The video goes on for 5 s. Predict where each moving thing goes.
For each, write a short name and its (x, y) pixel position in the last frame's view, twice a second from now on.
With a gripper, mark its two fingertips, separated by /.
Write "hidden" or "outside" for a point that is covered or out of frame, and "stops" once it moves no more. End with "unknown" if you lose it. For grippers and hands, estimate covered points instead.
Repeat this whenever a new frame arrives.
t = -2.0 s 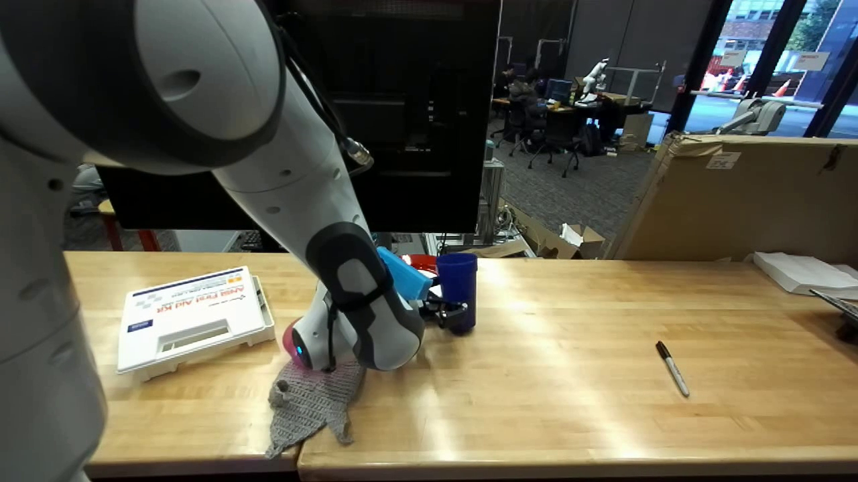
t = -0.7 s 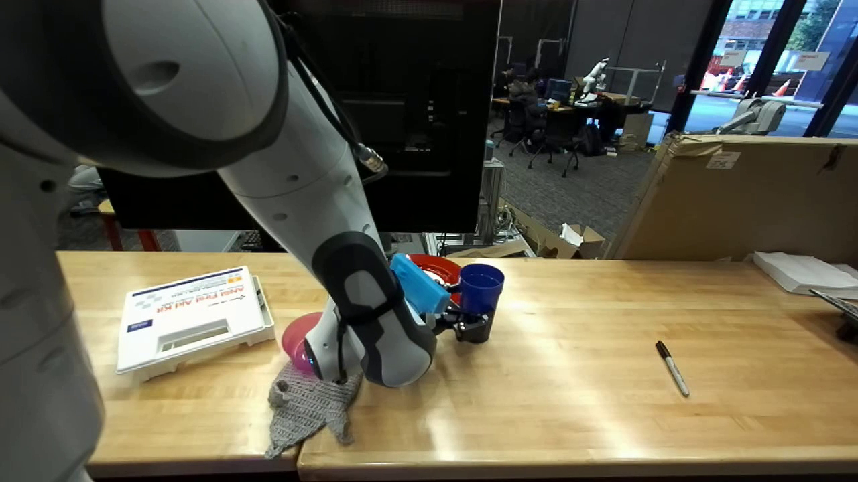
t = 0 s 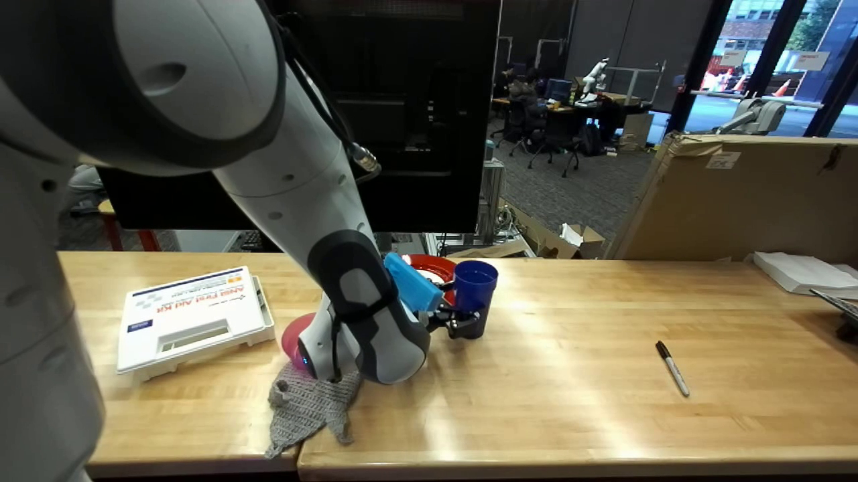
blue plastic cup: (473, 299) (473, 299) (473, 299) (473, 298) (472, 296) (473, 292) (472, 288) (469, 283) (466, 278) (468, 270) (476, 258)
gripper: (453, 284)/(481, 306) (454, 285)/(482, 307) (455, 283)/(483, 305) (455, 284)/(483, 306) (458, 285)/(486, 306) (462, 280)/(489, 300) (467, 279)/(490, 294) (465, 276)/(489, 291) (462, 272)/(486, 285) (467, 261)/(492, 275) (482, 246)/(508, 261)

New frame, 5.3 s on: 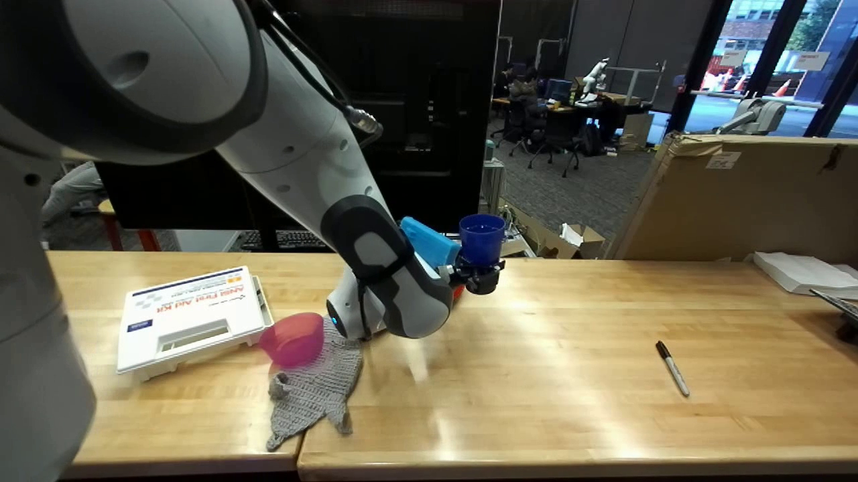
blue plastic cup: (480, 252) (459, 251) (441, 261) (425, 267) (410, 272) (401, 270) (395, 262) (390, 255) (390, 252) (389, 246) (387, 244)
gripper: (475, 246)/(501, 260) (453, 245)/(480, 258) (434, 257)/(462, 272) (431, 260)/(460, 275) (405, 270)/(433, 282) (389, 269)/(418, 275) (383, 261)/(411, 263) (385, 254)/(414, 256) (385, 253)/(414, 253) (386, 250)/(412, 241) (387, 249)/(413, 239)

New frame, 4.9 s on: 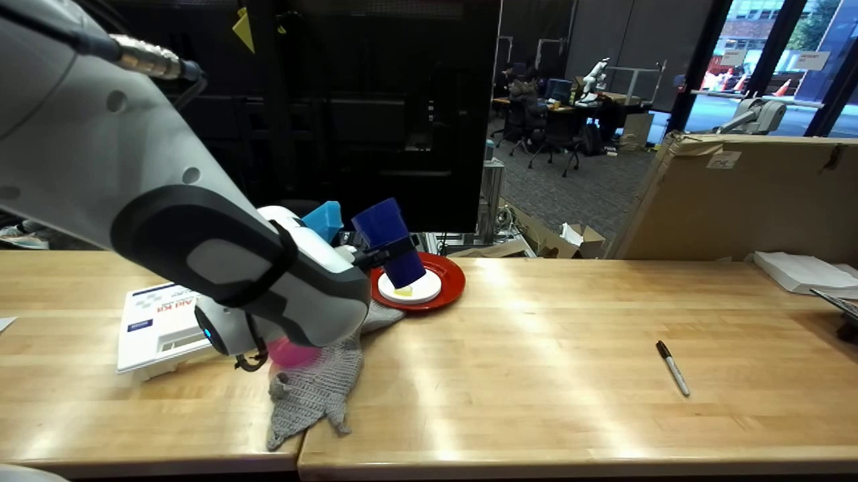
blue plastic cup: (389, 242) (381, 250) (374, 257) (371, 254) (370, 252) (358, 254) (325, 254) (289, 251) (262, 247) (271, 246) (275, 248)
gripper: (388, 248)/(414, 238) (376, 244)/(400, 233) (372, 263)/(395, 250) (372, 263)/(394, 246) (371, 261)/(393, 244) (361, 259)/(387, 250) (330, 258)/(360, 254) (275, 253)/(307, 250) (237, 247)/(274, 250) (253, 239)/(291, 245) (262, 245)/(299, 250)

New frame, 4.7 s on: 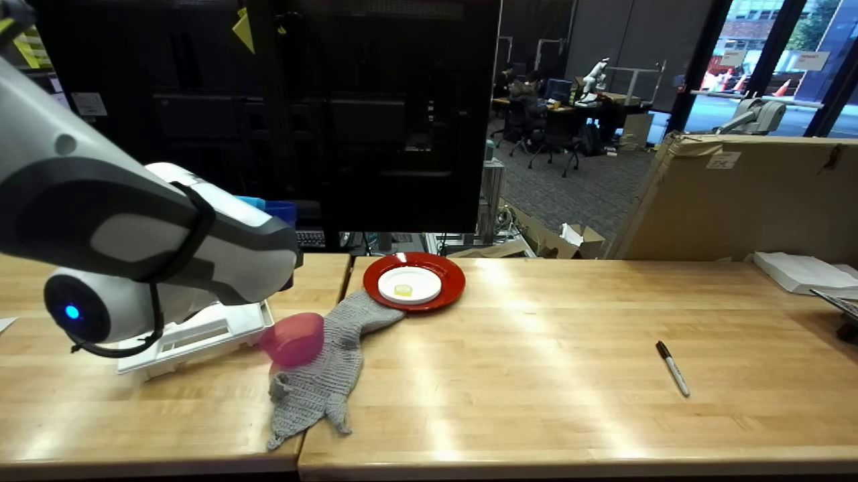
blue plastic cup: (273, 245) (276, 249) (252, 259) (226, 269) (204, 279) (204, 281) (199, 283) (213, 284) (239, 283) (244, 284) (235, 286)
gripper: (260, 244)/(297, 249) (260, 248)/(297, 254) (228, 253)/(266, 262) (204, 256)/(240, 271) (194, 275)/(227, 293) (199, 274)/(227, 296) (192, 273)/(220, 298) (203, 270)/(229, 298) (240, 268)/(262, 298) (239, 268)/(260, 299) (230, 272)/(251, 304)

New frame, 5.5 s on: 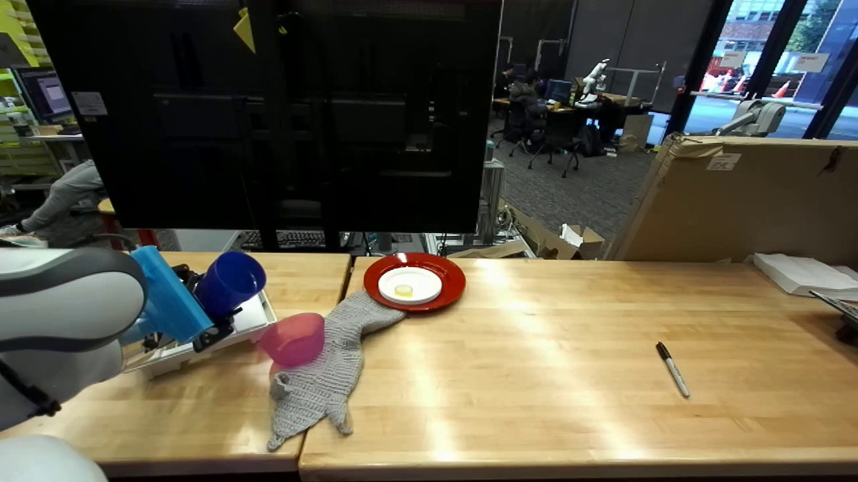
blue plastic cup: (225, 288) (216, 291) (216, 291) (216, 291) (216, 290) (221, 281) (229, 269) (231, 265) (234, 263) (237, 262) (241, 261)
gripper: (213, 276)/(236, 307) (203, 278)/(228, 310) (203, 278)/(228, 310) (203, 278)/(228, 310) (203, 278)/(228, 310) (208, 268)/(232, 300) (214, 253)/(235, 287) (217, 246)/(234, 282) (219, 241)/(232, 278) (227, 239)/(236, 275) (234, 235)/(239, 271)

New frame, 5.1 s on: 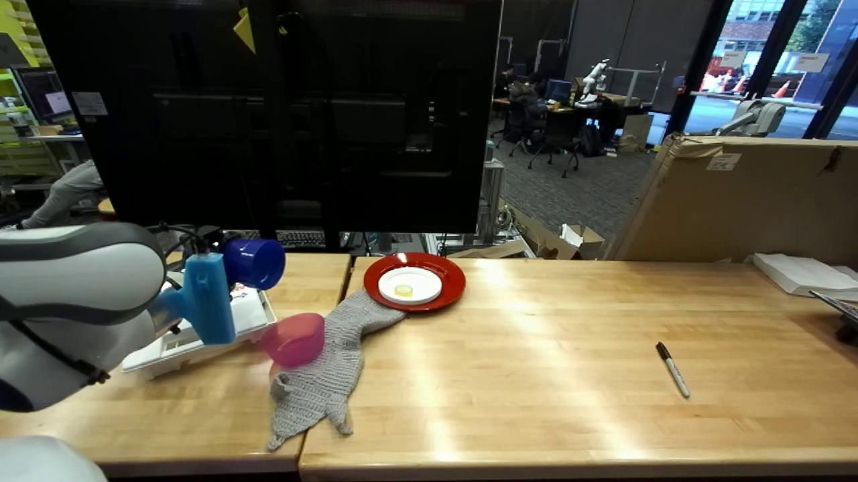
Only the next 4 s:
small red pieces: hidden hidden hidden hidden hidden hidden (282, 311) (290, 333) (295, 340)
gripper: (235, 234)/(240, 270) (236, 234)/(239, 269) (235, 236)/(235, 270) (237, 237)/(235, 270) (244, 236)/(241, 268) (248, 236)/(243, 266) (249, 236)/(242, 265) (249, 235)/(241, 263) (259, 233)/(250, 258)

